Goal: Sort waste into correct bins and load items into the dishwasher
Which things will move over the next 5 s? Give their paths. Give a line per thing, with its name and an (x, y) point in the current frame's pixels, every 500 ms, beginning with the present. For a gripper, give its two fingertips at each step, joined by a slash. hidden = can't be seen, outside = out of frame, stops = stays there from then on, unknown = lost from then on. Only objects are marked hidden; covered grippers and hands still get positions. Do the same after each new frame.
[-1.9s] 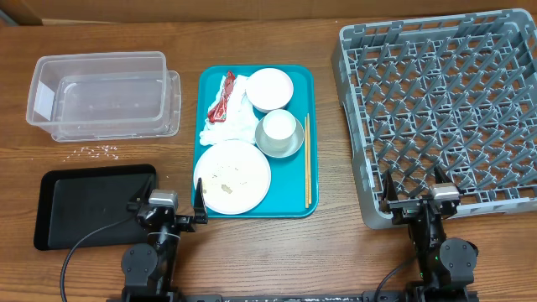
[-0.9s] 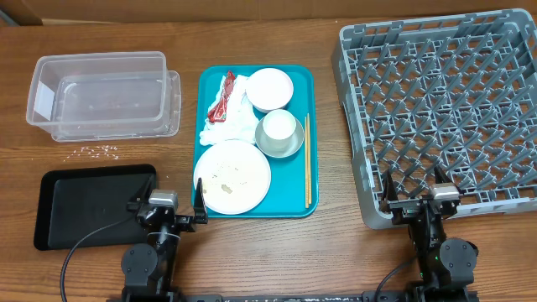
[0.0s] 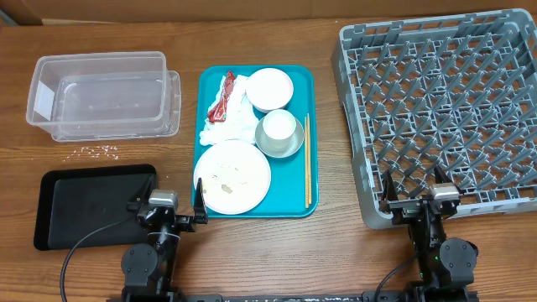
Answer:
robot's left gripper: (153, 176)/(199, 179) (153, 176)/(199, 179) (153, 176)/(199, 179) (153, 176)/(199, 179) (153, 176)/(199, 179) (149, 171)/(196, 174) (150, 166)/(204, 185) (142, 134)/(204, 160) (192, 61)/(234, 93) (196, 61)/(240, 76) (207, 63)/(249, 74)

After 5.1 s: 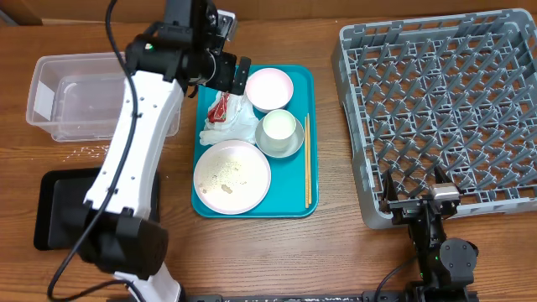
red wrapper: (222, 101) (222, 101) (222, 101) (222, 101) (219, 100) (217, 99) (210, 91) (176, 78) (132, 108) stops
robot's left gripper: (203, 66)/(245, 75) (207, 83)/(238, 88) (213, 85)/(241, 88) (211, 92)/(236, 95) (219, 92)/(230, 93) (225, 94)/(225, 94) (220, 74)/(220, 74) (160, 54)/(160, 54) (119, 89)/(123, 67) (149, 74)/(162, 55) (217, 88)/(243, 83)

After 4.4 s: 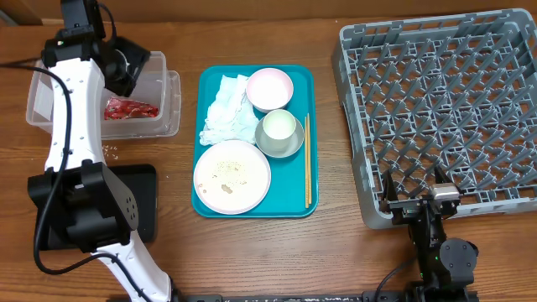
robot's left gripper: (140, 79)/(151, 58) (206, 79)/(231, 71) (232, 92)/(261, 91) (229, 91)/(260, 90) (225, 92)/(263, 91) (229, 85)/(263, 84) (236, 91)/(254, 91) (228, 92)/(243, 92) (224, 98)/(241, 96) (227, 102)/(243, 101) (227, 102)/(243, 101)

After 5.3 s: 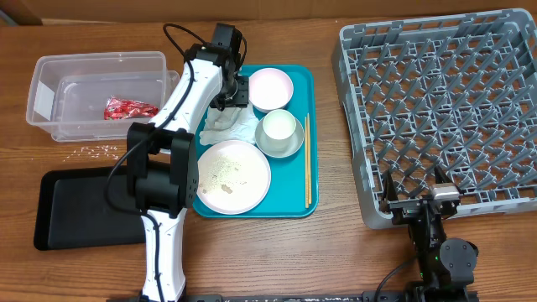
white paper napkin: (225, 102) (225, 102) (226, 104) (222, 92) (170, 65) (102, 87) (112, 103) (114, 111) stops
robot's left gripper: (227, 103)/(242, 102) (228, 106)/(242, 105) (236, 106)/(236, 106) (227, 79)/(227, 79) (146, 53)/(146, 53) (89, 72)/(89, 72) (81, 66)/(85, 55) (104, 64)/(122, 41) (196, 72)/(220, 69) (214, 104)/(234, 104) (226, 117)/(226, 117)

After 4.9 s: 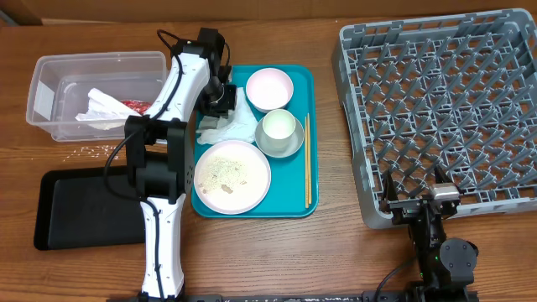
white paper napkin: (229, 121) (220, 86) (190, 92) (159, 97) (141, 101) stops
robot's left gripper: (224, 116)/(227, 116) (219, 74)/(219, 74) (128, 46)/(128, 46) (108, 71)/(120, 55) (152, 68)/(166, 59) (214, 80)/(233, 77) (223, 66)/(264, 62) (213, 99)/(255, 96) (206, 103)/(250, 101) (196, 150)/(242, 151) (244, 167)/(277, 175)

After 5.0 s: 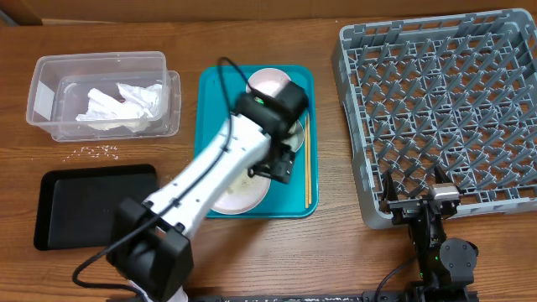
white plate with crumbs: (232, 177) (232, 177) (232, 177) (232, 177) (232, 176) (230, 175) (228, 173) (211, 162) (164, 161) (127, 174) (102, 185)
robot's left gripper: (244, 167)/(277, 175) (246, 173)/(270, 179) (255, 172)/(275, 179) (254, 185)/(273, 194) (255, 191)/(266, 196) (259, 196)/(259, 196) (261, 187)/(261, 187) (249, 177)/(249, 177) (212, 155)/(212, 155) (166, 156)/(166, 156) (133, 155)/(133, 155)

